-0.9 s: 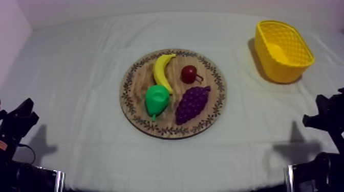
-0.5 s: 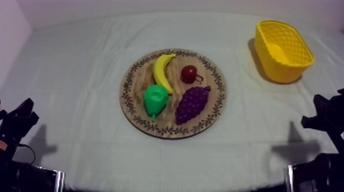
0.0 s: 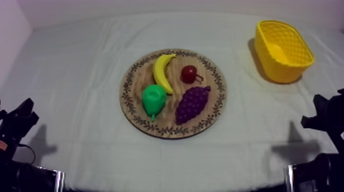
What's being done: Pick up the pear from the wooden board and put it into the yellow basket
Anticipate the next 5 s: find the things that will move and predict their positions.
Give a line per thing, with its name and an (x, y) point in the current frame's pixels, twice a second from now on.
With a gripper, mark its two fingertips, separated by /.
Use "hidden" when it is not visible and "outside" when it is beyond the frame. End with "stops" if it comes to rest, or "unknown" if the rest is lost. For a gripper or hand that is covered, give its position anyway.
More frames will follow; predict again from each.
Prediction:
green toy pear: (154, 100) (154, 100) (154, 100) (154, 100) (154, 100) (154, 100) (154, 100) (154, 100) (165, 94) (216, 60) (267, 26)
robot's right gripper: (318, 93)/(318, 93) (313, 84)/(314, 84) (291, 43)/(291, 43) (233, 33)/(234, 33) (184, 59)/(185, 59) (153, 80)/(185, 71) (142, 91)/(175, 83) (139, 100)/(171, 92) (144, 101)/(166, 94) (167, 68)/(189, 63) (243, 15)/(264, 18)

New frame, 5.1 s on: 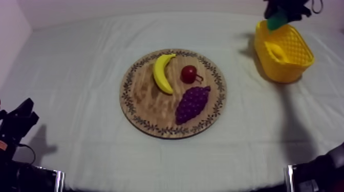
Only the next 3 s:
green toy pear: (277, 19) (282, 42) (278, 51) (274, 49) (272, 49) (270, 48) (268, 48)
robot's right gripper: (256, 16)/(276, 21) (276, 29)/(295, 35) (283, 25)/(309, 34) (312, 36)/(326, 39) (311, 85)/(314, 85) (307, 98)/(307, 98) (308, 94)/(308, 94)

